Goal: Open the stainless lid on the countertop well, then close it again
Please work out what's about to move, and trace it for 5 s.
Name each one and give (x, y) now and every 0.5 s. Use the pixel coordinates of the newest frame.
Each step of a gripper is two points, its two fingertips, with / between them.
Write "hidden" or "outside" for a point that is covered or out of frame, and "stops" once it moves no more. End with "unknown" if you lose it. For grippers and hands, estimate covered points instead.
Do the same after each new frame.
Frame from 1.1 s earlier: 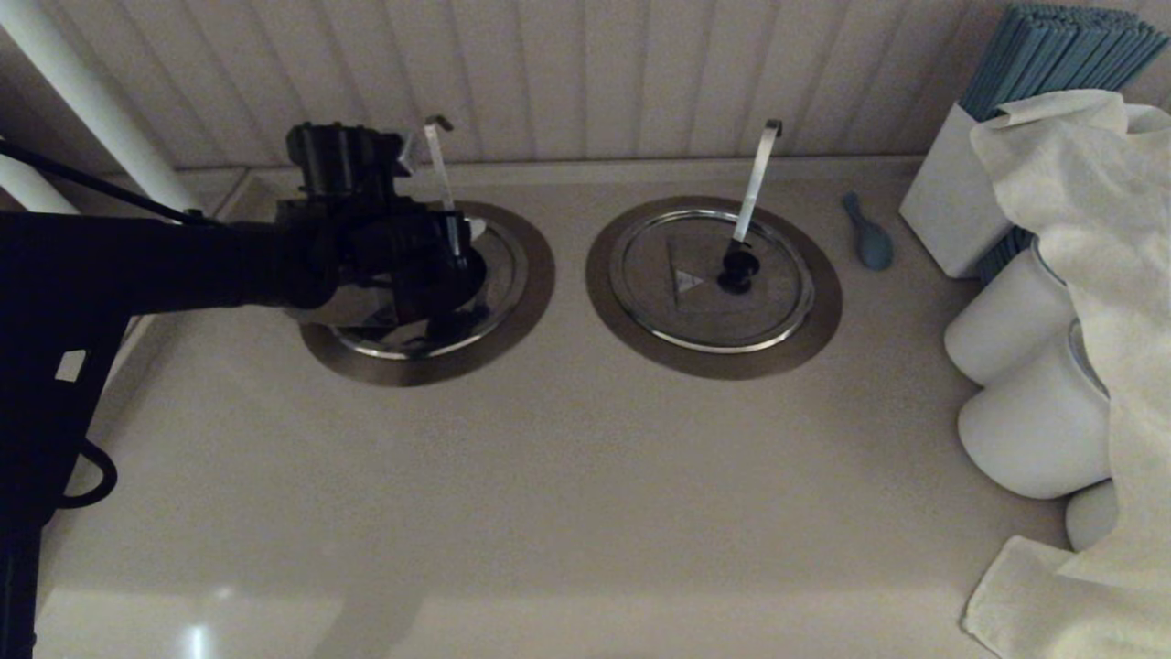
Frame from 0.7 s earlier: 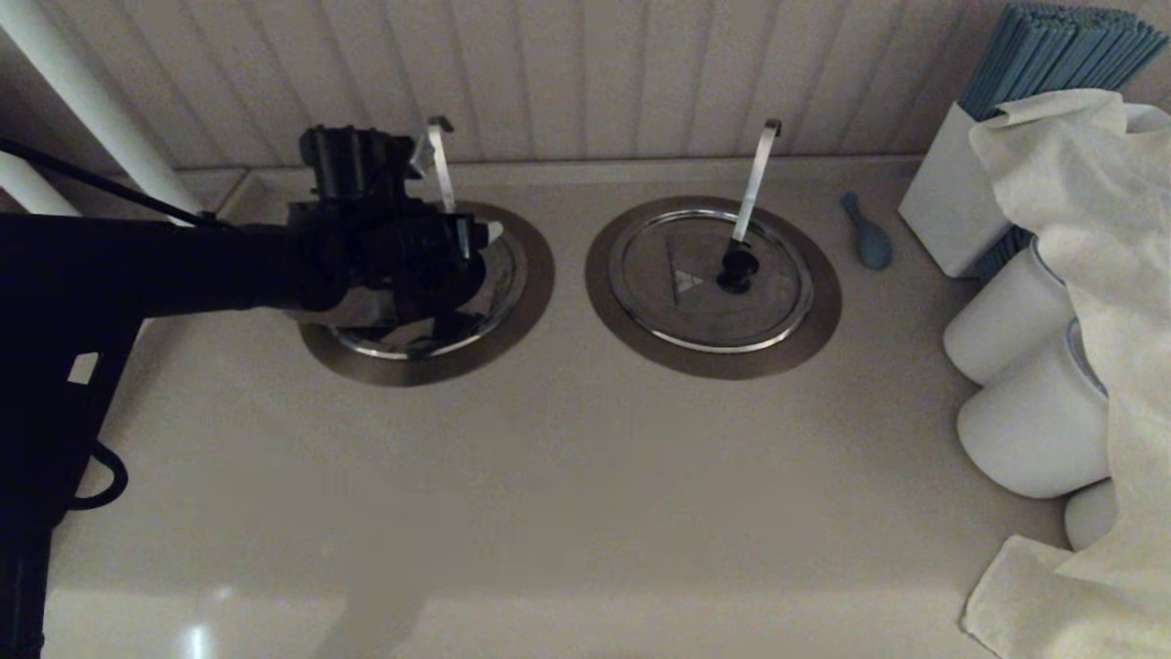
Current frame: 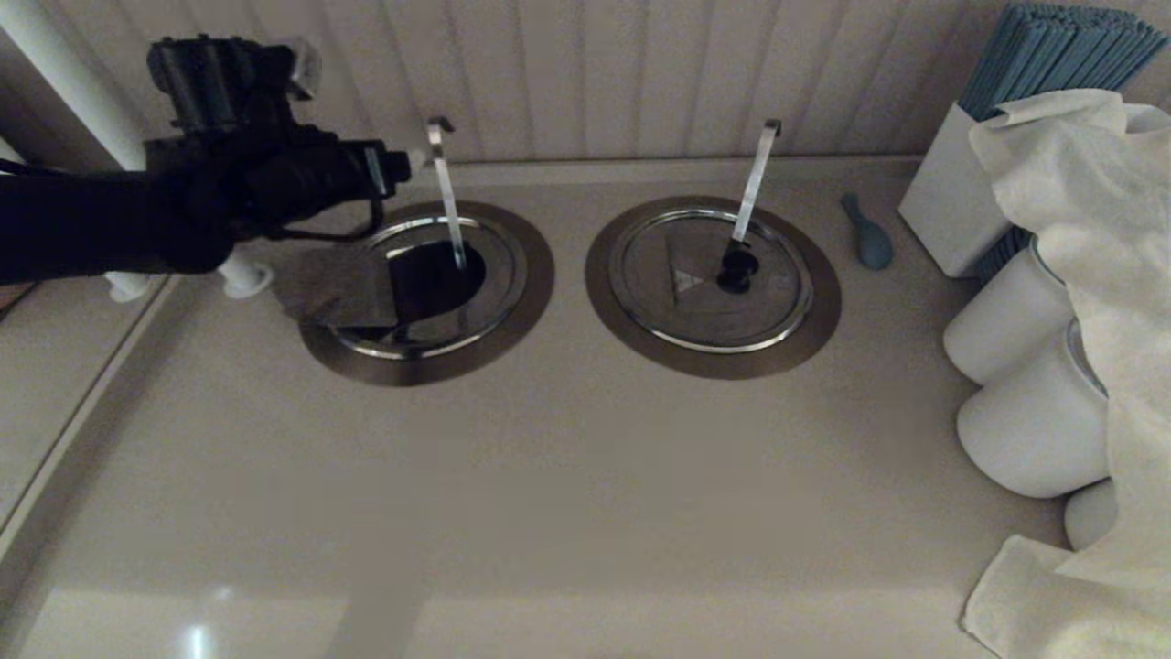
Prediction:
hinged stainless lid with black knob: (340, 289) (340, 289) (340, 289) (340, 289) (340, 289) (340, 289) (342, 286) (344, 283) (352, 279) (369, 274) (392, 267)
robot's left gripper: (333, 160)/(417, 157) (286, 211)/(381, 205) (208, 256)/(311, 215) (195, 305)/(298, 254) (243, 307)/(333, 257) (265, 314)/(350, 268) (270, 292)/(353, 246) (272, 278)/(354, 231) (296, 262)/(378, 215) (324, 251)/(406, 205) (358, 253)/(440, 209)

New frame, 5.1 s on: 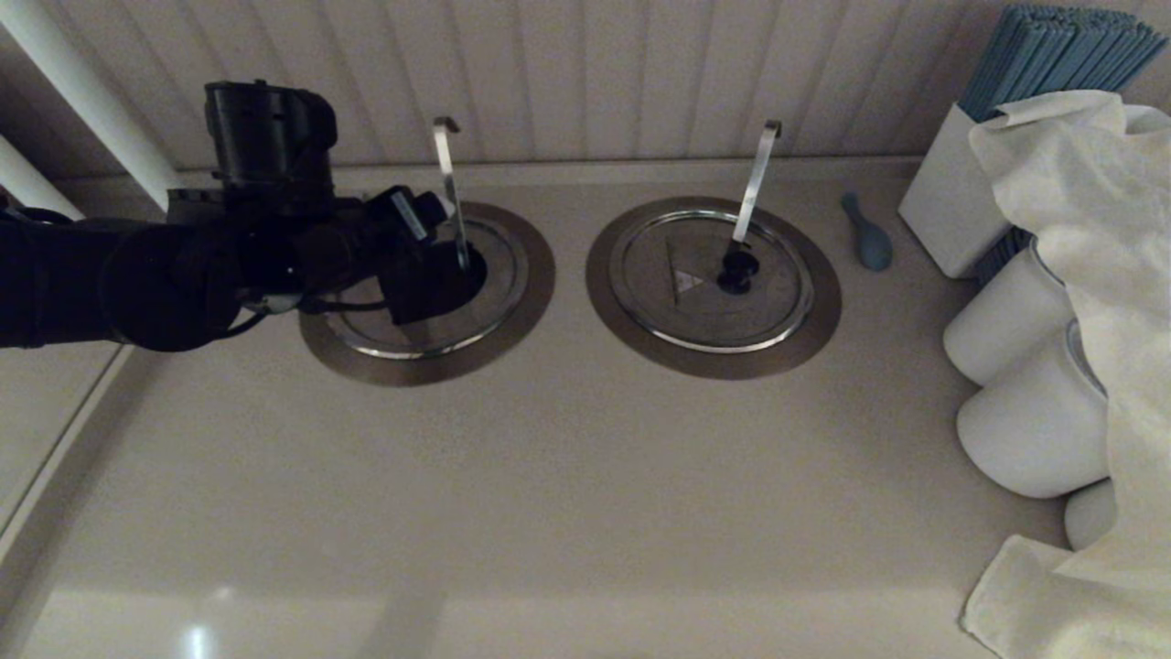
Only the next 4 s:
hinged stainless lid with black knob: (399, 265) (434, 276) stops
robot's left gripper: (363, 252)/(446, 207) (382, 248)/(466, 204) (342, 220)/(437, 179) (238, 244)/(309, 240) outside outside outside outside outside

